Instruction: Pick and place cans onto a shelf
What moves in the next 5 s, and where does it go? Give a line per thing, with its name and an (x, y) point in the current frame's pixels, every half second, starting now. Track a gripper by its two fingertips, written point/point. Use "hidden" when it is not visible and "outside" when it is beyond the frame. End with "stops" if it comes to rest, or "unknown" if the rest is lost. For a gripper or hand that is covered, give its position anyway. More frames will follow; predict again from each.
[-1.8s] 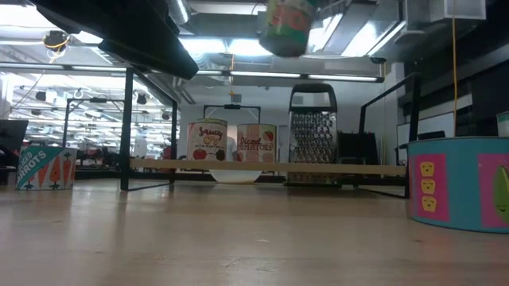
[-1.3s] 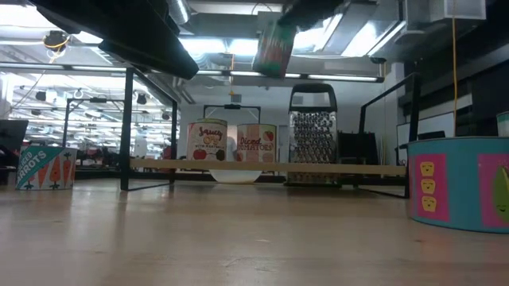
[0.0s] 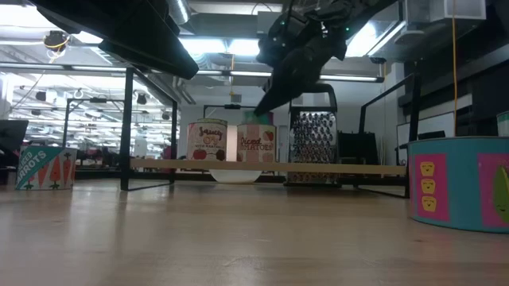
robot's right gripper: (256, 112)/(256, 112) (258, 116)/(258, 116) (258, 118)/(257, 118) (258, 117)/(256, 119) (258, 114)/(255, 116) (270, 60)/(268, 65) outside/(315, 3) outside outside outside outside

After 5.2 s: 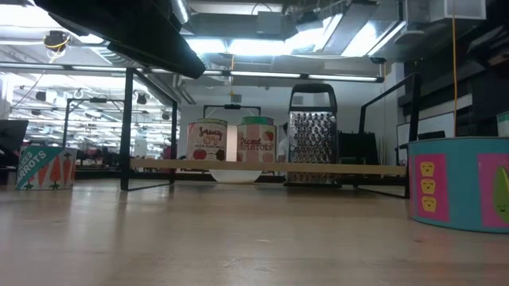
mixed vegetables can: (507, 137) (505, 137) (505, 137) (507, 137) hidden (364, 17) (317, 60) (305, 102) (303, 122) (300, 141) (300, 141)
robot's right gripper: outside outside outside outside outside outside (331, 34)/(329, 35) (311, 79)/(310, 79) (305, 122)/(305, 122) stops

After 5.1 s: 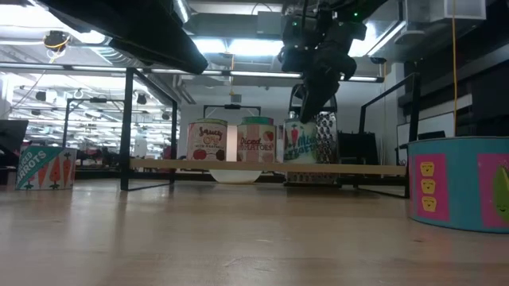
robot's left gripper: (203, 67)/(194, 58) (203, 67)/(194, 58) (203, 67)/(194, 58) (203, 67)/(194, 58) (203, 67)/(195, 57) (227, 40)/(222, 26) outside outside (84, 34)/(81, 23) (59, 72)/(57, 71) (42, 133)/(39, 136)
robot's right gripper: (304, 122)/(303, 123) (305, 121)/(303, 123) (304, 116)/(302, 119) (316, 69)/(313, 73) (366, 47)/(359, 53) (408, 48)/(399, 55) (423, 27)/(411, 36) (433, 17)/(419, 27) (437, 15)/(422, 25) stops

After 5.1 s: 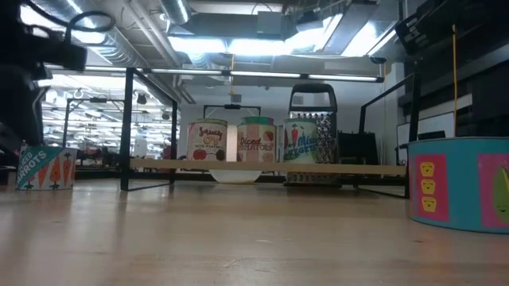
sliced carrots can: (46, 168) (46, 168) (44, 166) (113, 125) (230, 57) (287, 62) (301, 116) (312, 160) (308, 168) (304, 175) (302, 178)
robot's left gripper: (41, 141)/(39, 144) (44, 151)/(41, 155) (45, 153)/(45, 154) (55, 128)/(55, 128) outside (348, 19)/(349, 18) (344, 122)/(345, 122) (325, 133)/(326, 133) (324, 134)/(325, 134) (322, 135)/(327, 134) (332, 110)/(338, 108)

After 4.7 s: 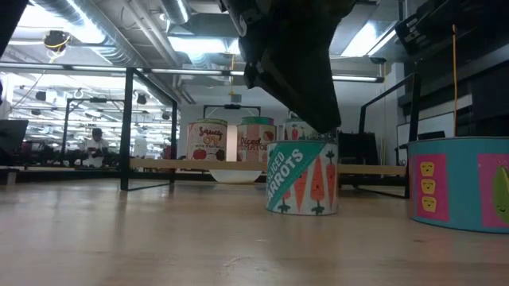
sliced carrots can: (302, 178) (302, 178) (302, 178) (302, 178) (302, 178) (302, 178) (301, 178) (299, 177) (304, 176) (321, 153) (327, 80)
robot's left gripper: (328, 132)/(334, 130) (318, 78)/(322, 74) outside outside (133, 90)/(131, 90) (138, 90)/(136, 90) (138, 90)/(137, 89) stops
robot's right gripper: (437, 16)/(423, 26) outside/(400, 6) outside (311, 22)/(300, 37) (292, 131)/(283, 137) (294, 131)/(285, 137) (288, 134)/(282, 138) (293, 134)/(286, 139) (291, 156)/(287, 158) (326, 128)/(325, 129) (344, 58)/(343, 58)

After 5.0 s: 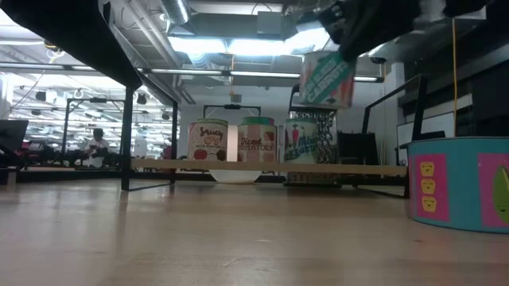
sliced carrots can: (327, 80) (318, 115) (313, 130) (314, 139) (314, 142) stops
robot's right gripper: (344, 58)/(343, 58) (328, 103)/(327, 103) (321, 113)/(320, 113) (324, 127)/(323, 127) (324, 126)/(321, 127) (324, 126)/(320, 127) (325, 65)/(320, 68) outside outside outside outside/(507, 128)

